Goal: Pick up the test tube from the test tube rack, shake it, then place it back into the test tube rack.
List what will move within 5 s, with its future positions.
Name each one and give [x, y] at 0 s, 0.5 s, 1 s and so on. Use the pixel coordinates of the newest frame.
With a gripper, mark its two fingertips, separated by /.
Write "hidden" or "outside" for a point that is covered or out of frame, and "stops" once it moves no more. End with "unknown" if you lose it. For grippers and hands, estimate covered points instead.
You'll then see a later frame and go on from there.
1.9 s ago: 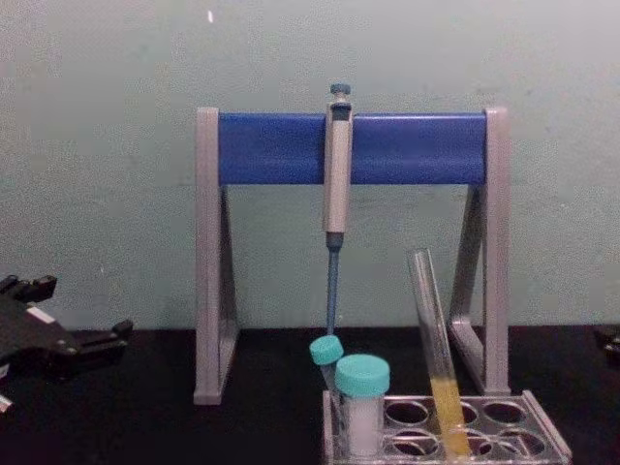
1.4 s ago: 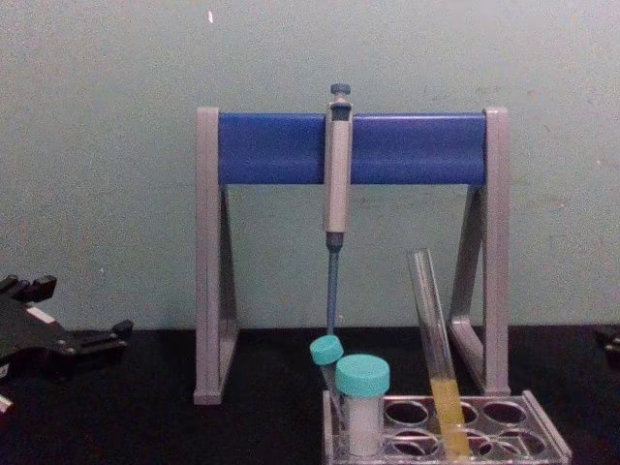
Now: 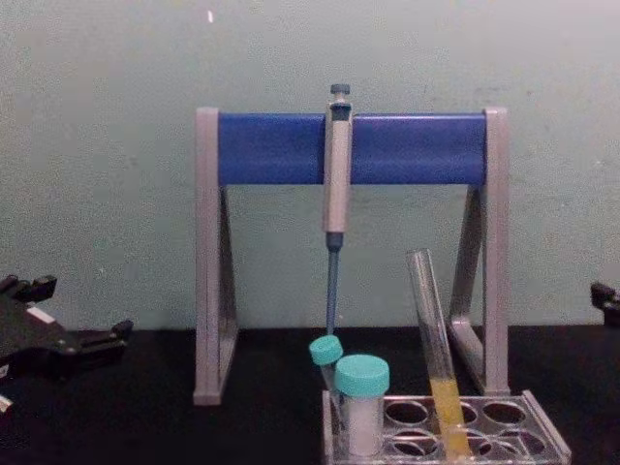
robot's right gripper: [596, 289]/outside [532, 255]/[597, 210] [450, 281]/[506, 233] [415, 314]/[465, 270] [407, 326]/[454, 289] [400, 344]/[447, 303] [400, 343]/[447, 302] [401, 343]/[447, 302] [409, 333]/[436, 309] [420, 326]/[431, 316] [420, 326]/[431, 316]

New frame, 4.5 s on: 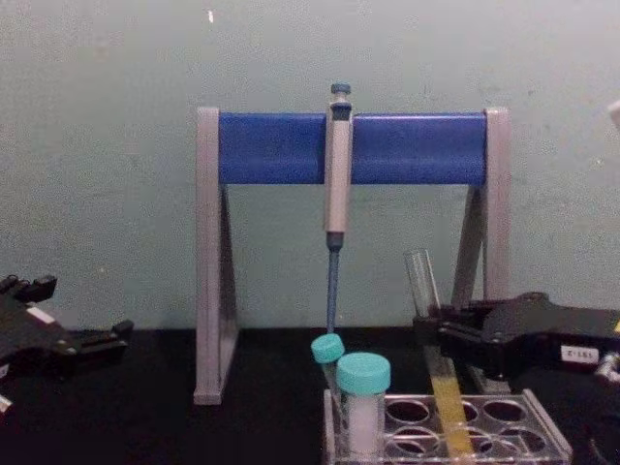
glass test tube with yellow liquid: [440, 358] [440, 358] [443, 346] [463, 283] [479, 243] [477, 238] [462, 249] [519, 281] [550, 266] [502, 225] [481, 232]
robot's right gripper: [420, 326]/[431, 316] [420, 326]/[431, 316] [424, 308]/[435, 299] [441, 239]/[453, 231] [475, 196]/[489, 189] [468, 196]/[481, 189] [444, 202]/[455, 194] [503, 234]/[512, 226] [538, 217]/[551, 207] [492, 182]/[504, 175] [479, 179]/[487, 174]

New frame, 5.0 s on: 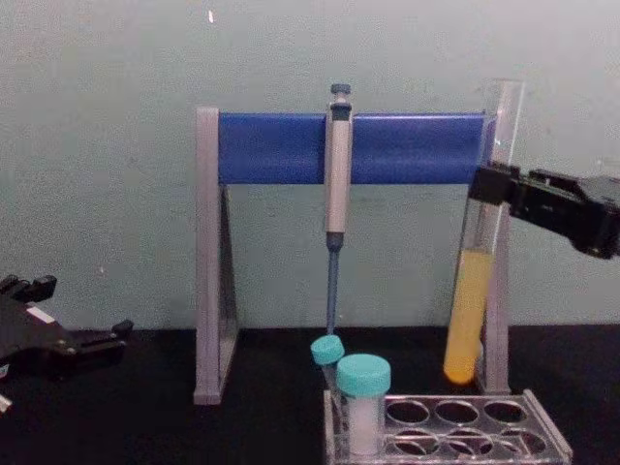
glass test tube with yellow liquid: [481, 232] [545, 264] [541, 244] [495, 223] [508, 234] [549, 241] [526, 219] [474, 208] [505, 228] [517, 234] [488, 244]
robot's right gripper: [479, 179]/[487, 174] [536, 216]/[545, 207] [522, 213]/[534, 201] [482, 178]/[495, 171] [483, 174]/[491, 169] [542, 192]/[552, 185] [521, 171]/[534, 164] [461, 156]/[473, 151] [487, 184]/[496, 177] [511, 185]/[521, 177] [478, 191]/[489, 183]

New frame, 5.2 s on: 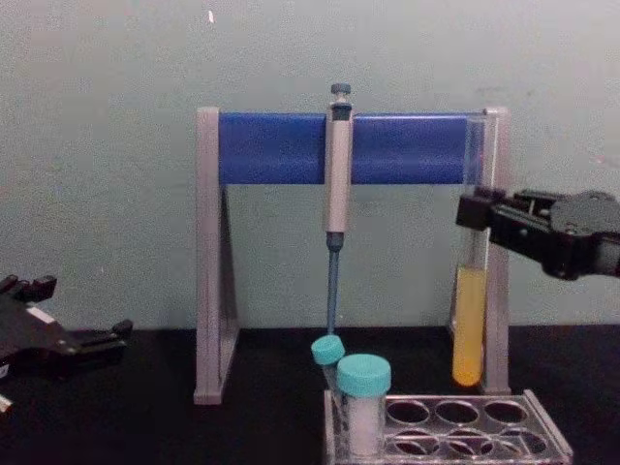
glass test tube with yellow liquid: [474, 252] [461, 275] [457, 297] [455, 317] [453, 332] [448, 342] [447, 347] [446, 352] [446, 357] [443, 358] [440, 358]
robot's right gripper: [464, 205]/[475, 197] [452, 230]/[463, 223] [446, 252]/[457, 244] [444, 272]/[455, 264] [441, 288]/[451, 280] [435, 300]/[445, 292] [433, 312]/[444, 304] [433, 321]/[443, 313] [430, 325]/[441, 317] [430, 326]/[441, 317] [420, 332]/[445, 312]

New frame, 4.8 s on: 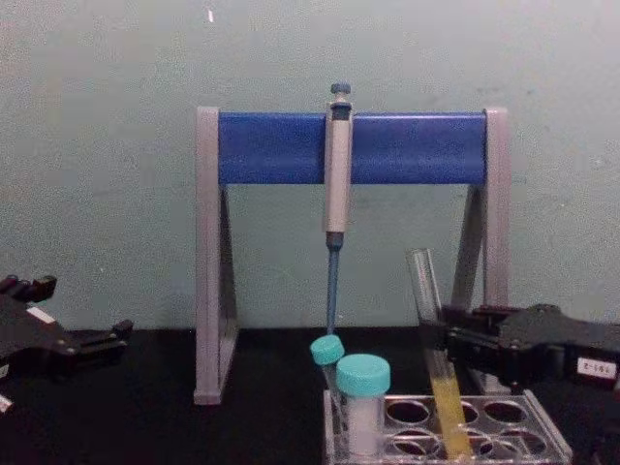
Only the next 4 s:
robot's right gripper: [426, 329]/[442, 316] [414, 337]/[450, 307] [412, 335]/[456, 300] [456, 237]/[514, 206] [536, 290]/[607, 268] [546, 350]/[618, 332] stops

